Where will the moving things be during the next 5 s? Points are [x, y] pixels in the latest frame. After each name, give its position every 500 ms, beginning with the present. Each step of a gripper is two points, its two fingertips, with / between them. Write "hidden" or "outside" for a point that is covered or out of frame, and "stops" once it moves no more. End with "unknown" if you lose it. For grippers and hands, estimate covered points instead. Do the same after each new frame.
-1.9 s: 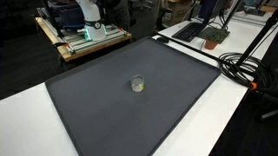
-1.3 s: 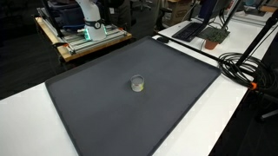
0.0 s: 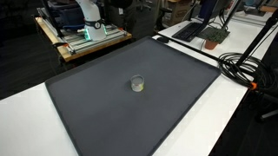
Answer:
gripper: [110, 2]/outside [111, 1]/outside [117, 1]/[128, 1] [121, 8]/[127, 11] [121, 22]/[122, 27] [123, 24]/[122, 29] [131, 32]/[125, 35] [141, 42]/[129, 42] [147, 56]/[133, 54] [145, 61]/[131, 57] [147, 73]/[133, 68]

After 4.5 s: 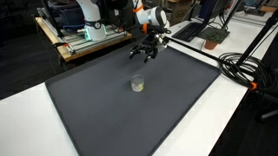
small tin can: [137, 83] [137, 83] [137, 83] [137, 83] [138, 84] [138, 84] [138, 80] [138, 75] stops
gripper: [145, 62]/[131, 58] [148, 73]/[133, 69] [146, 81]/[132, 76] [147, 86]/[133, 80] [146, 89]/[132, 82] [144, 89]/[133, 84] [143, 86]/[133, 81] [143, 79]/[132, 75] stops

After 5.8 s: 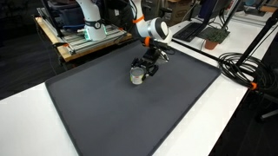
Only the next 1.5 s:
small tin can: [137, 76] [137, 78] [136, 80] [136, 82]
gripper: [142, 80]/[132, 75] [141, 84]/[131, 80] [144, 86]/[131, 80] [148, 79]/[134, 73]

